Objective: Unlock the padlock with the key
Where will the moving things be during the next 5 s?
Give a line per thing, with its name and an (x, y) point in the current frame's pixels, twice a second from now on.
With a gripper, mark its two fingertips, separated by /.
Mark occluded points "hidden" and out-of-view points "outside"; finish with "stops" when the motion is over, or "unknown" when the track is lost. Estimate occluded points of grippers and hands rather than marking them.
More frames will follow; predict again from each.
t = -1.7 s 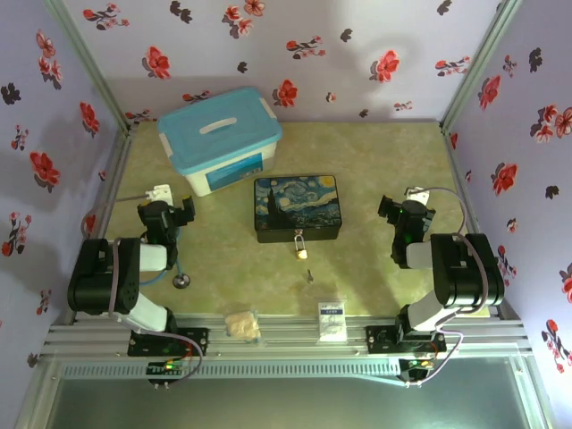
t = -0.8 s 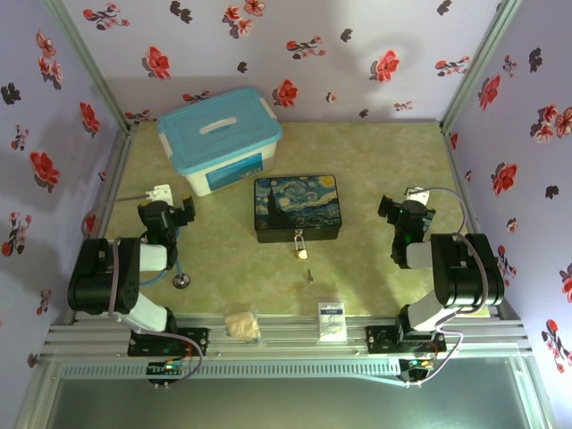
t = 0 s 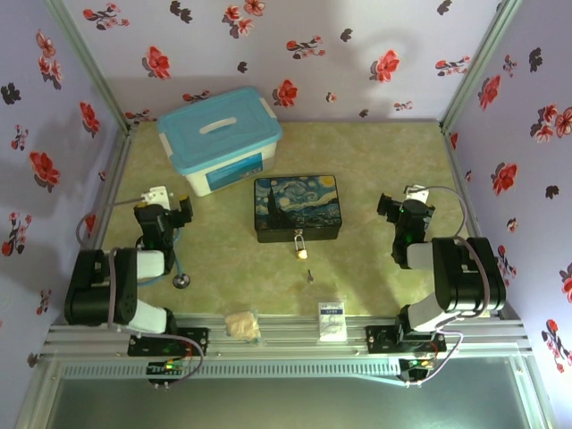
robot's left gripper: (149, 203)/(181, 197) (135, 192)/(165, 177) (195, 213)/(220, 206) (234, 241)/(259, 239) (235, 240)/(261, 238) (237, 241)/(262, 239) (237, 242)/(262, 239) (255, 243)/(278, 240) (272, 246)/(287, 237) (280, 238)/(278, 218) (273, 245)/(269, 223)
robot's right gripper: (390, 195)/(420, 203) (391, 173)/(420, 185) (328, 221)/(355, 222) (307, 270)/(327, 265) (306, 283)/(320, 280) (311, 282)/(319, 280) (312, 280)/(316, 279) (318, 276)/(318, 276) (315, 266)/(315, 266) (289, 237)/(290, 237) (267, 239)/(267, 239)

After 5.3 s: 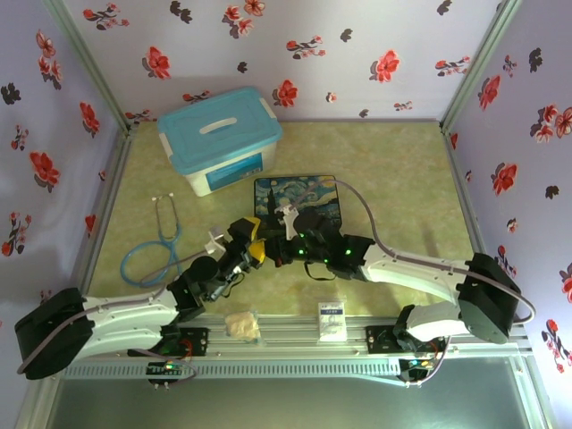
small metal key: (265, 240) (265, 241) (266, 238) (270, 230) (274, 221) (277, 216) (279, 215) (276, 216) (272, 217) (270, 216) (299, 223)
robot's left gripper: (266, 239)/(259, 220) (259, 236)/(256, 224) (258, 235)/(258, 235) (260, 222)/(260, 222) (269, 213)/(269, 213) (273, 204)/(273, 204) (273, 202)/(273, 202) (273, 203)/(273, 203) (273, 206)/(273, 206) (268, 204)/(271, 204) (250, 220)/(273, 213)
robot's right gripper: (264, 245)/(265, 244) (268, 246)/(268, 246) (269, 247)/(269, 247) (280, 225)/(300, 222) (274, 220)/(280, 217) (277, 224)/(279, 220) (278, 223)/(279, 219) (277, 221)/(278, 216) (277, 218)/(277, 216) (276, 217)/(276, 217) (300, 224)/(300, 223)

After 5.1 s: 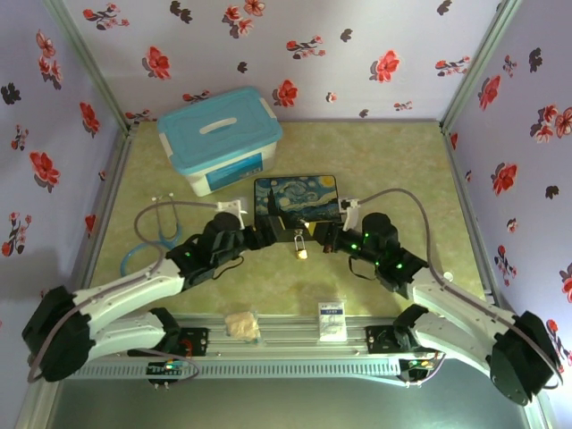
small metal key: (306, 224) (329, 243) (333, 251) (331, 257) (326, 261) (320, 265) (322, 255) (322, 259) (317, 244) (316, 240) (316, 238)
brass padlock: (300, 247) (300, 247) (300, 247) (300, 246) (301, 242) (302, 238) (301, 236) (301, 236) (302, 230) (302, 225) (304, 223)
robot's left gripper: (255, 227)/(280, 221) (283, 247)/(304, 246) (294, 250)/(310, 249) (301, 249)/(308, 249) (306, 248)/(309, 247) (305, 241)/(307, 240) (305, 240)/(306, 239) (303, 240)/(305, 239) (305, 233)/(307, 232) (306, 228)/(307, 227) (308, 224)/(310, 223)
robot's right gripper: (311, 225)/(311, 225) (332, 244)/(332, 244) (335, 251)/(335, 251) (335, 256)/(336, 256) (334, 259)/(334, 259) (323, 264)/(323, 264) (327, 255)/(328, 255) (327, 262)/(327, 262) (321, 246)/(321, 246) (319, 241)/(319, 241) (320, 240)/(320, 240)

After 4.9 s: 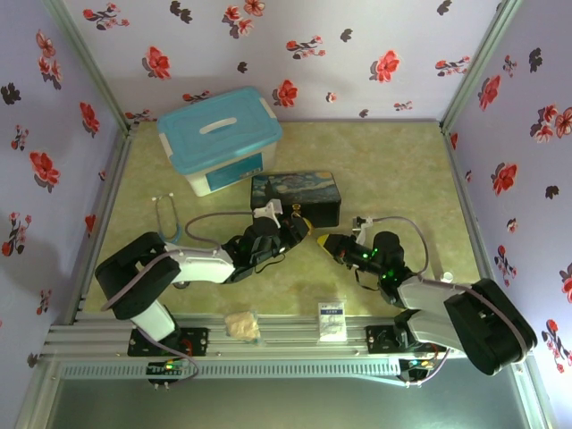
small metal key: (316, 238) (316, 238) (320, 234) (323, 230) stops
robot's right gripper: (320, 240)/(320, 240) (321, 239)/(321, 239) (325, 236)/(325, 236) (327, 232)/(327, 232) stops

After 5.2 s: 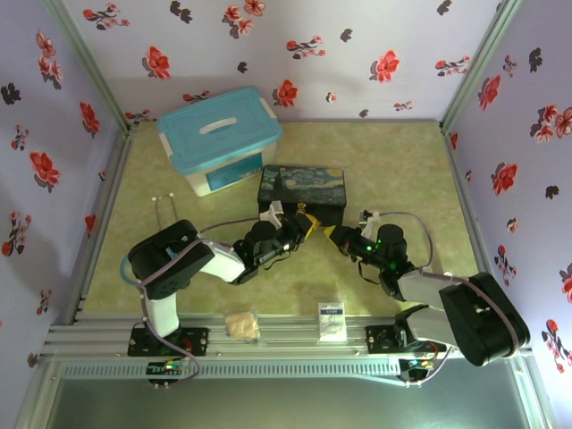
small metal key: (324, 229) (321, 227) (319, 226) (317, 224) (317, 224) (317, 232) (314, 245) (310, 248) (306, 251) (303, 253) (301, 256)
brass padlock: (311, 220) (310, 219) (310, 219) (309, 218) (308, 218) (309, 226) (303, 237) (300, 240) (297, 242) stops
Starry Night tin box: (301, 195) (301, 194) (301, 194) (301, 193) (301, 193) (303, 199) (300, 204) stops
robot's left gripper: (315, 221)/(315, 220) (315, 221)/(315, 219) (316, 223)/(316, 221) (313, 221)/(314, 219) (313, 219)/(313, 217) (315, 231)/(315, 230) (308, 242)/(309, 241) (308, 243)/(309, 241) (307, 244)/(308, 243) (304, 246)/(305, 245) (303, 247)/(306, 244)
robot's right gripper: (327, 231)/(327, 231) (327, 228)/(327, 228) (325, 228)/(325, 229) (320, 226)/(320, 226) (320, 223)/(320, 224) (324, 231)/(330, 238) (324, 247)/(336, 246) (316, 258)/(326, 253) (311, 253)/(315, 250) (308, 256)/(309, 255) (303, 260)/(304, 260)

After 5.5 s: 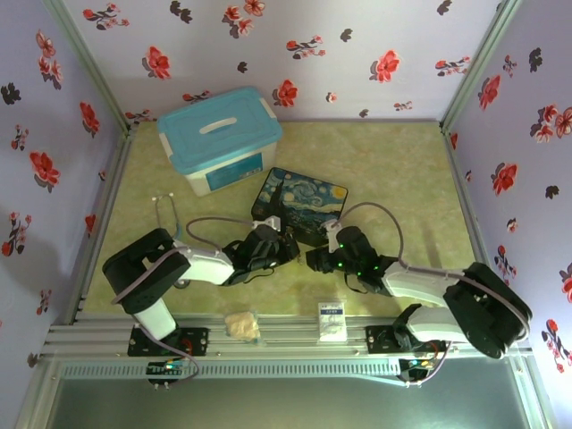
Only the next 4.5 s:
robot's left gripper: (296, 248)/(298, 247) (287, 247)/(291, 247) (284, 249)/(292, 249) (283, 251)/(294, 251) (283, 252)/(292, 252) (279, 251)/(289, 252) (280, 250)/(289, 251) (281, 252)/(288, 252) (275, 252)/(281, 253) (277, 253)/(281, 254)

